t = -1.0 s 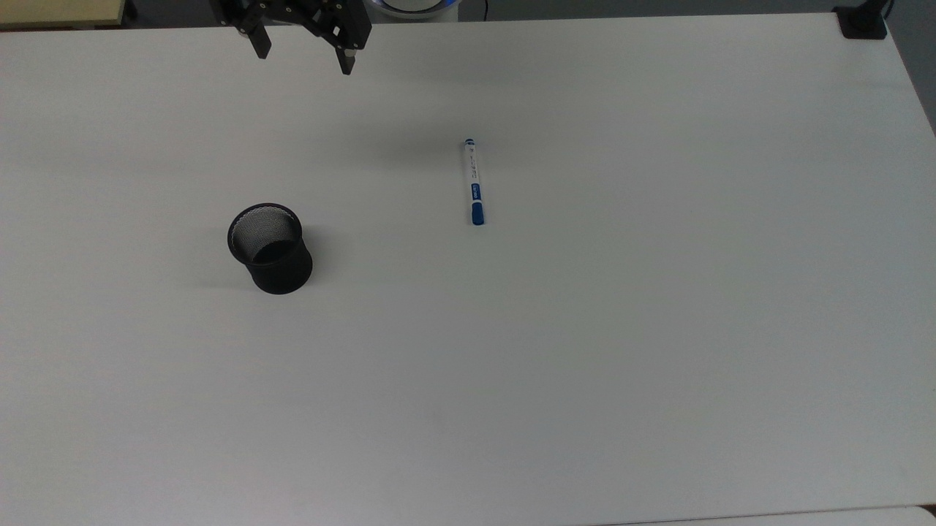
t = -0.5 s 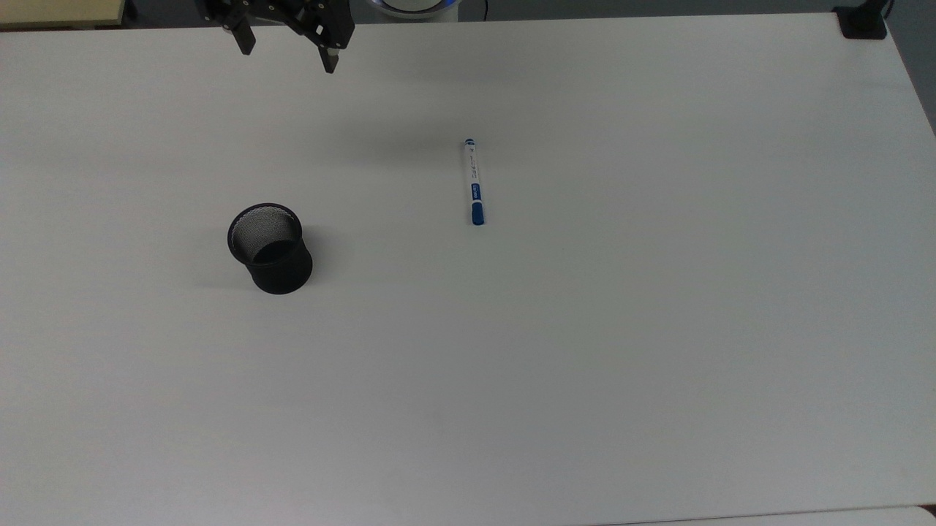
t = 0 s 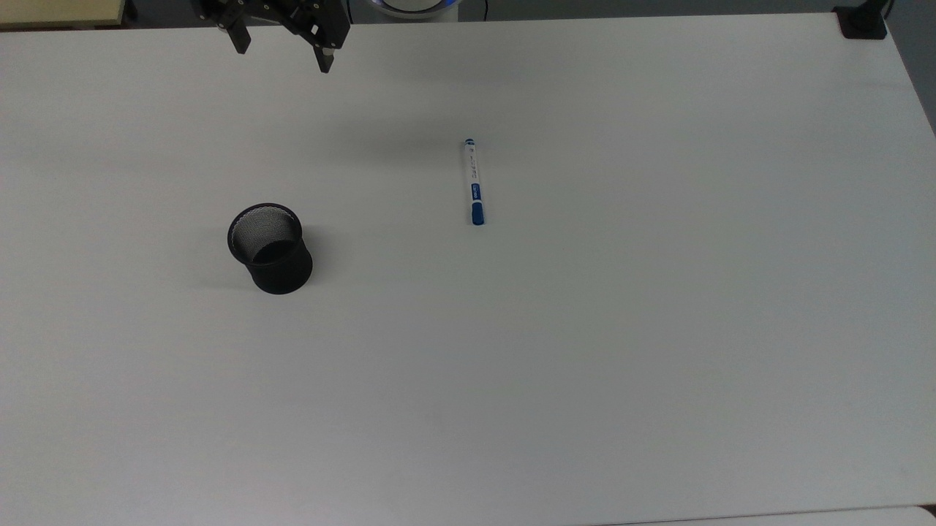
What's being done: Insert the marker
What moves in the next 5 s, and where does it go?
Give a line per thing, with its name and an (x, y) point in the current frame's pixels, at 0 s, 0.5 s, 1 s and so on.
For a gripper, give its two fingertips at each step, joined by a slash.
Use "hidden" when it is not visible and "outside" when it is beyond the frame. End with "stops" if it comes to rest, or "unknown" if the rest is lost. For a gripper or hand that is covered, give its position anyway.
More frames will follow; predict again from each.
blue and white marker: (474, 183) (474, 183) (474, 183) (474, 183) (474, 183) (475, 183) (481, 183) (481, 183) (456, 180) (357, 179) (267, 204)
gripper: (249, 52)/(324, 67) (264, 79)/(339, 93) (361, 167)/(432, 176) (416, 192)/(480, 196) (449, 196)/(503, 196) (463, 213)/(501, 213) (478, 215)/(491, 215) (479, 216)/(490, 216) (452, 210)/(464, 210) (340, 198)/(354, 199) (222, 211)/(236, 214)

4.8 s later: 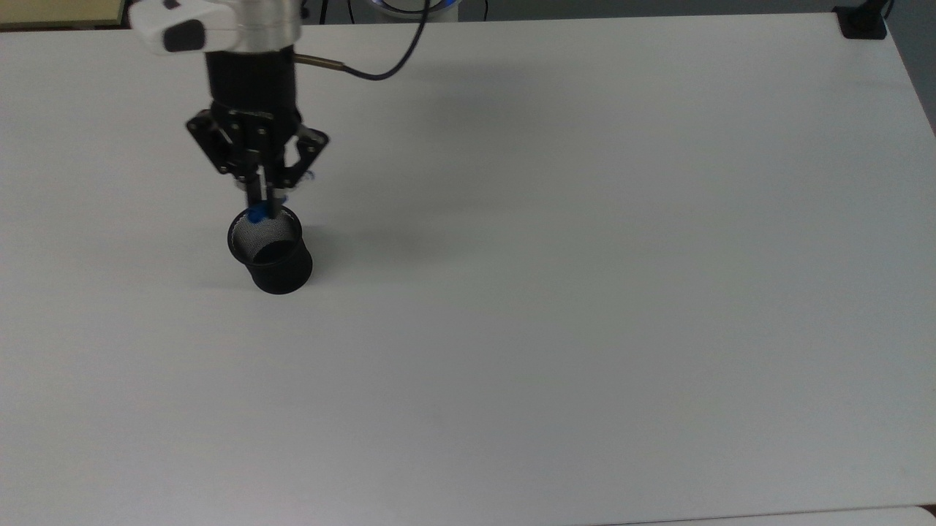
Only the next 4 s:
blue and white marker: (282, 196) (244, 216) (213, 234) (230, 237) (244, 240) (261, 250) stops
gripper: (258, 211)/(272, 213) (197, 227)/(211, 231) (187, 247)/(200, 251) (209, 252)/(221, 255) (218, 255)/(231, 259) (209, 251)/(243, 261) (221, 221)/(279, 236) (326, 106)/(401, 115) (314, 82)/(390, 92)

